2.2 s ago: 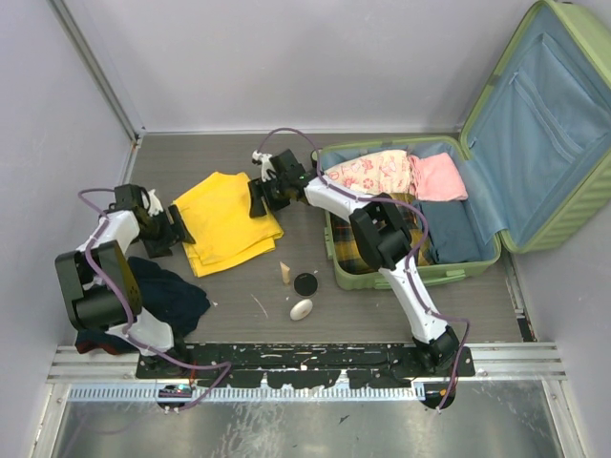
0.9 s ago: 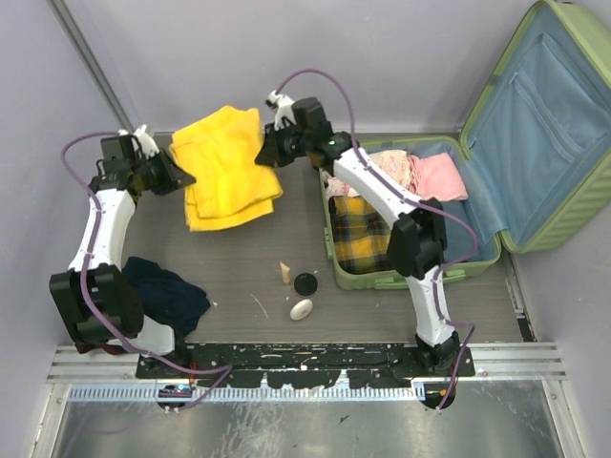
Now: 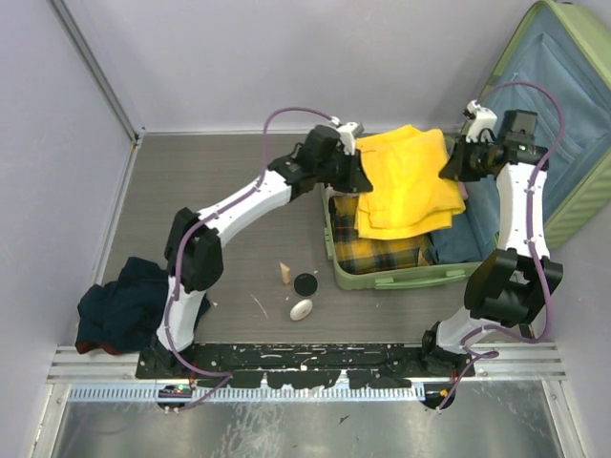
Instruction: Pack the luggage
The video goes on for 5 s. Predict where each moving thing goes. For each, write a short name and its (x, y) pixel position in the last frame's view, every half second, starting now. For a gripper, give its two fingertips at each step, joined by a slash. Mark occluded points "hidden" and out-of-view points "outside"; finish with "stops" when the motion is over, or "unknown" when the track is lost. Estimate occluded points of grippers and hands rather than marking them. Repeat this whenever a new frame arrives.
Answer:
folded yellow garment: (406, 182) (423, 196) (430, 196) stops
beige cosmetic tube: (285, 273) (285, 273) (285, 273) (285, 273) (285, 273) (285, 273) (285, 273) (285, 273) (286, 271) (292, 256) (333, 235)
robot's left gripper: (367, 185)/(369, 185) (386, 199)/(388, 200) (393, 199)/(395, 200) (377, 181)/(398, 191) (323, 143)/(346, 155) (262, 183)/(284, 199) (259, 230)/(262, 261) (289, 262)/(278, 288) (288, 270)/(287, 271) (297, 239)/(297, 240) (339, 216)/(339, 216)
robot's right gripper: (440, 174)/(443, 173) (456, 189)/(459, 189) (462, 192)/(464, 191) (457, 159)/(486, 153) (416, 153)/(440, 144) (362, 175)/(382, 158) (355, 175)/(376, 161) (356, 193)/(377, 178) (363, 202)/(384, 188) (367, 205)/(389, 193) (381, 198)/(404, 192)

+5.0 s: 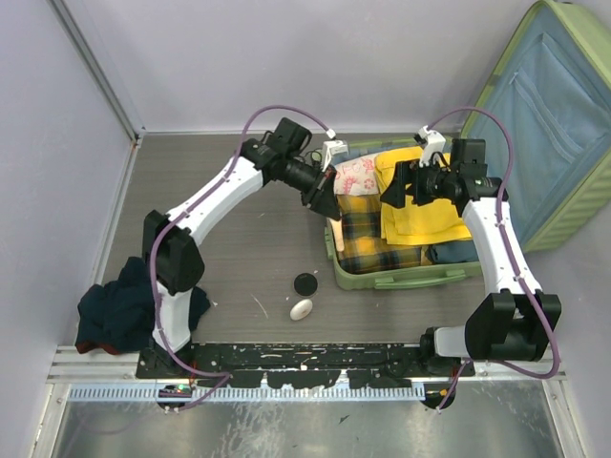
beige cosmetic tube: (337, 233) (358, 233) (363, 229) (368, 225) (369, 224) (375, 224) stops
white oval bottle: (301, 309) (301, 309) (301, 309) (301, 309) (301, 309) (301, 309) (301, 309) (301, 309) (315, 295) (359, 247) (362, 234)
robot's left gripper: (340, 216)/(340, 216) (360, 215)/(360, 215) (370, 197)/(378, 204) (330, 190)/(341, 201) (304, 219)/(312, 233) (291, 236)/(295, 262) (300, 275)/(297, 309) (303, 293)/(304, 318) (307, 298)/(307, 305) (361, 244)/(362, 250) (363, 228)/(367, 236)
robot's right gripper: (381, 198)/(404, 192) (382, 204)/(406, 199) (393, 201)/(418, 199) (385, 208)/(407, 201) (362, 232)/(371, 226) (364, 229)/(371, 225) (367, 214)/(380, 209) (374, 205)/(388, 201) (384, 198)/(400, 195) (397, 195)/(413, 193) (399, 195)/(416, 194)

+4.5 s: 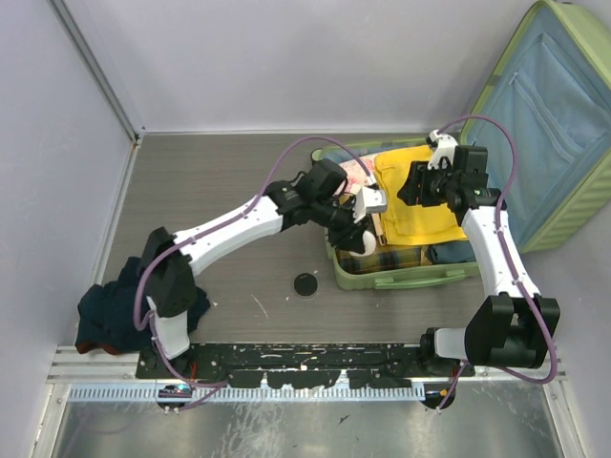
white oval bottle: (363, 243) (362, 233) stops
round black-lidded jar: (305, 284) (305, 284) (305, 284) (305, 284) (306, 285) (307, 283) (321, 248) (351, 195) stops
robot's left gripper: (363, 242)/(364, 249) (363, 223)/(369, 233) (320, 192)/(333, 211) (292, 250)/(295, 279) (309, 270)/(302, 301) (307, 274)/(303, 294) (318, 238)/(317, 259) (352, 178)/(358, 196) (350, 185)/(359, 207) (343, 169)/(356, 198) (333, 175)/(347, 203)
robot's right gripper: (398, 195)/(414, 193) (399, 195)/(416, 194) (398, 195)/(416, 194) (397, 196)/(415, 194) (396, 199)/(414, 197) (396, 199)/(414, 196) (395, 198)/(413, 195) (397, 196)/(415, 194) (406, 168)/(428, 163) (434, 117)/(471, 107) (519, 58)/(567, 37)

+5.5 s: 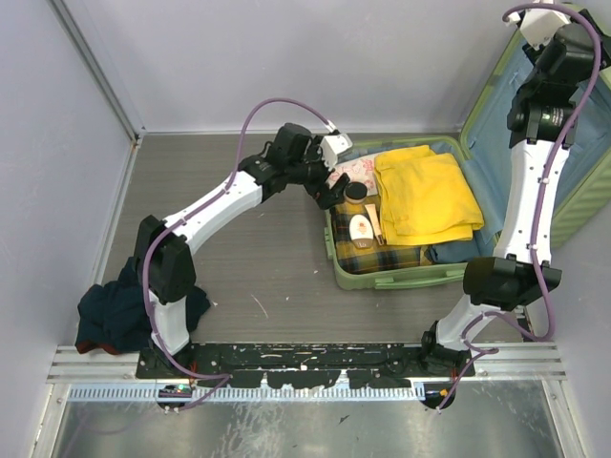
green hard-shell suitcase: (473, 164) (470, 162) (448, 169) (428, 181) (418, 191) (413, 196) (413, 196) (405, 196) (368, 191) (321, 185) (289, 180)
robot's left gripper: (328, 172)/(345, 198) (315, 162)/(335, 184) (304, 156)/(328, 170) (288, 177)/(312, 183) (272, 201)/(295, 201) (281, 206)/(304, 209) (270, 200)/(292, 198) (241, 186)/(263, 178) (194, 184)/(218, 170) (137, 212)/(162, 189) (148, 234)/(173, 215)
robot's right gripper: (579, 54)/(609, 38) (557, 53)/(561, 51) (423, 91)/(438, 74) (325, 160)/(339, 129) (384, 128)/(408, 110) (497, 147)/(520, 145) (509, 202)/(524, 201) (479, 225)/(490, 222) (416, 244)/(425, 236) (347, 261)/(352, 247) (273, 280)/(274, 265)

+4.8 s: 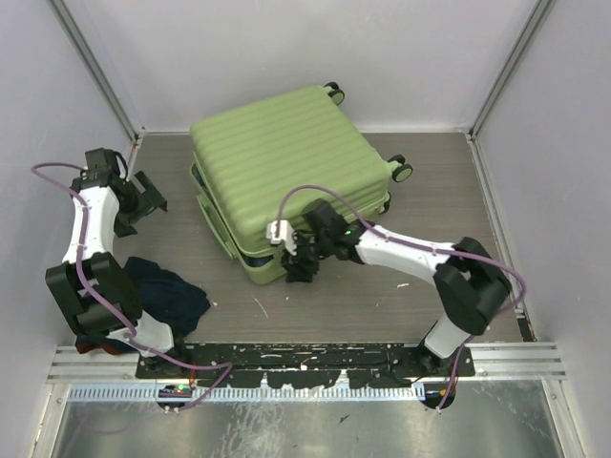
green hard-shell suitcase: (289, 180) (289, 180) (289, 180) (289, 180) (289, 185) (292, 197) (315, 191) stops
robot's left gripper: (137, 230)/(164, 209) (178, 232)/(201, 215) (182, 230)/(205, 215) (176, 221)/(201, 209) (175, 221)/(199, 209) (193, 216)/(211, 207) (215, 198)/(235, 192) (212, 200)/(234, 194) stops
robot's right gripper: (288, 279)/(289, 264) (288, 220)/(294, 205) (393, 146)/(407, 147) (378, 181)/(388, 187) (365, 209)/(371, 212) (367, 241)/(371, 245) (423, 179)/(435, 189) (411, 124)/(415, 146) (390, 111)/(391, 132) (378, 96)/(379, 112) (379, 110)/(384, 129)

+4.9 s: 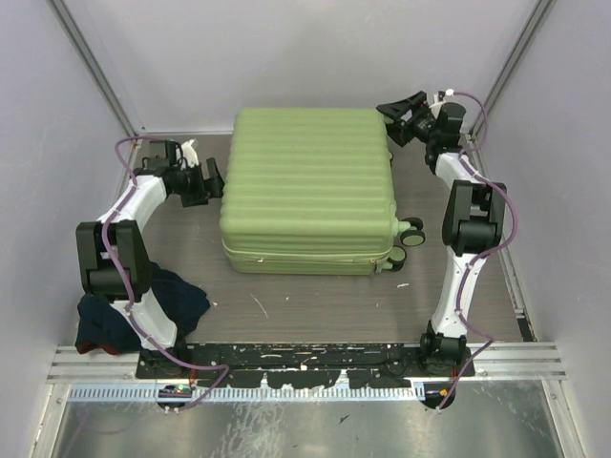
green hard-shell suitcase: (311, 192) (311, 192) (311, 192) (311, 192) (311, 192) (311, 192) (311, 190) (309, 185) (306, 179) (304, 175) (304, 175)
robot's left gripper: (210, 202)/(232, 195) (193, 226)/(214, 215) (203, 225)/(223, 216) (218, 221)/(229, 216) (226, 214)/(230, 211) (227, 214)/(230, 211) (225, 214)/(230, 211) (223, 212)/(227, 210) (215, 211)/(223, 206) (211, 211)/(221, 206) (210, 210)/(221, 206)
robot's right gripper: (377, 109)/(381, 127) (419, 141)/(426, 160) (389, 193)/(399, 208) (379, 193)/(384, 201) (376, 163)/(377, 166) (376, 159)/(380, 166) (373, 168)/(378, 179) (352, 143)/(355, 149) (380, 127)/(396, 137) (454, 114)/(490, 113) (410, 210)/(431, 203)

